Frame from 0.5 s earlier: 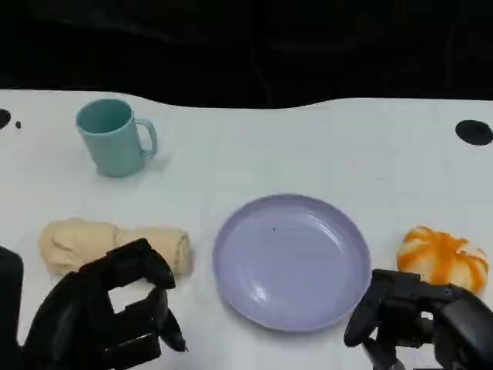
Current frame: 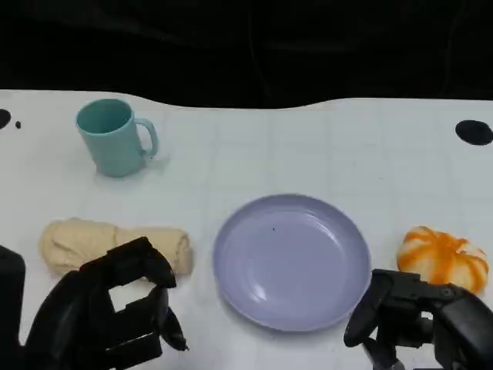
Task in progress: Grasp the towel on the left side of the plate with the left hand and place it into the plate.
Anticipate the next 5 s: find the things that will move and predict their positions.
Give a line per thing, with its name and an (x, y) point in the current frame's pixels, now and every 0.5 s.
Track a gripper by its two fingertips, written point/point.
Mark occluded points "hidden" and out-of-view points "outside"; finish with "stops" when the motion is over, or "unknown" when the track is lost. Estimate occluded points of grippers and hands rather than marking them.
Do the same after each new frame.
rolled beige towel: (116, 250) (116, 250) (116, 250) (116, 250) (116, 250) (116, 250) (118, 252) (121, 235) (160, 211) (220, 199) (271, 220)
left black robot gripper: (163, 288)/(173, 285) (166, 286)/(167, 250) (169, 284)/(161, 215) (168, 287)/(153, 184) (129, 294)/(153, 191) (123, 284)/(146, 214) (127, 275)/(155, 225) (132, 256)/(155, 218) (170, 236)/(189, 194) (227, 228)/(249, 177) (277, 248)/(301, 199)
right black robot gripper: (381, 337)/(348, 344) (380, 338)/(346, 345) (378, 339)/(344, 346) (376, 338)/(342, 346) (374, 335)/(340, 343) (376, 338)/(342, 345) (375, 339)/(341, 346) (371, 340)/(337, 348) (369, 344)/(335, 352) (369, 349)/(336, 356) (375, 349)/(342, 357)

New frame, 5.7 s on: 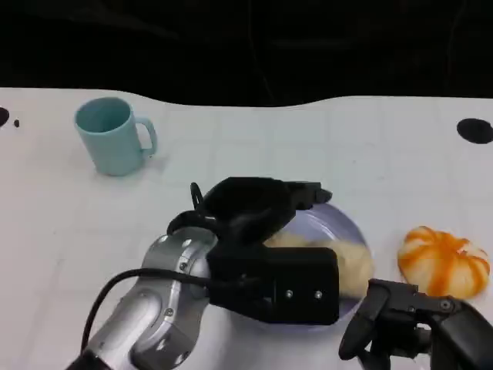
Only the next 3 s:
rolled beige towel: (297, 261) (293, 248) stops
left black robot gripper: (300, 274)/(330, 196) (284, 250)/(312, 163) (260, 240)/(288, 160) (203, 235)/(231, 184) (141, 254)/(171, 243) (139, 295)/(151, 291) (147, 302)/(156, 298)
right black robot gripper: (376, 349)/(343, 358) (380, 346)/(347, 354) (398, 348)/(364, 351) (403, 343)/(369, 344) (400, 337)/(366, 339) (399, 333)/(365, 337) (404, 331)/(371, 334)

